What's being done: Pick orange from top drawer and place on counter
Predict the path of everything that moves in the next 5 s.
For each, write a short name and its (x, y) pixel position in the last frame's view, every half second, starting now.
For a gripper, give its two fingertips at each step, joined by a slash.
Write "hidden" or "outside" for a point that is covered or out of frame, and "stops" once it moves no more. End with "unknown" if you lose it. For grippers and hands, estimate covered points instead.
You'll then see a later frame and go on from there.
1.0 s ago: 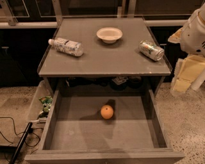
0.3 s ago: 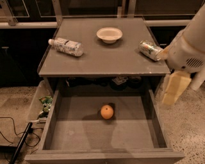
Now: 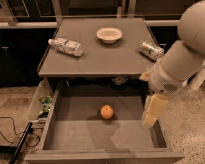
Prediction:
orange: (107, 112) (107, 112) (107, 112) (107, 112) (107, 112) (107, 112) (107, 112) (106, 115) (106, 115) (107, 109) (109, 101)
robot gripper: (140, 78)/(145, 127) (125, 93)/(129, 140) (123, 94)/(126, 140) (118, 93)/(118, 136) (113, 93)/(111, 132) (108, 96)/(105, 131) (105, 101)/(102, 129) (102, 107)/(100, 122) (102, 107)/(100, 121) (103, 101)/(101, 116) (104, 93)/(102, 108)

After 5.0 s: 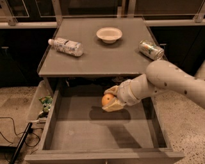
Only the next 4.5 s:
orange: (109, 101) (113, 89) (119, 78) (119, 67) (116, 52) (113, 41) (113, 38) (113, 45) (112, 50) (112, 50)
robot gripper: (104, 93)/(102, 108) (109, 82)/(107, 97) (114, 70)/(113, 86) (114, 60)/(114, 76) (111, 44)/(111, 60) (109, 33)/(107, 48) (109, 31)/(107, 45) (110, 39)/(108, 51) (110, 44)/(107, 56) (110, 45)/(107, 57)

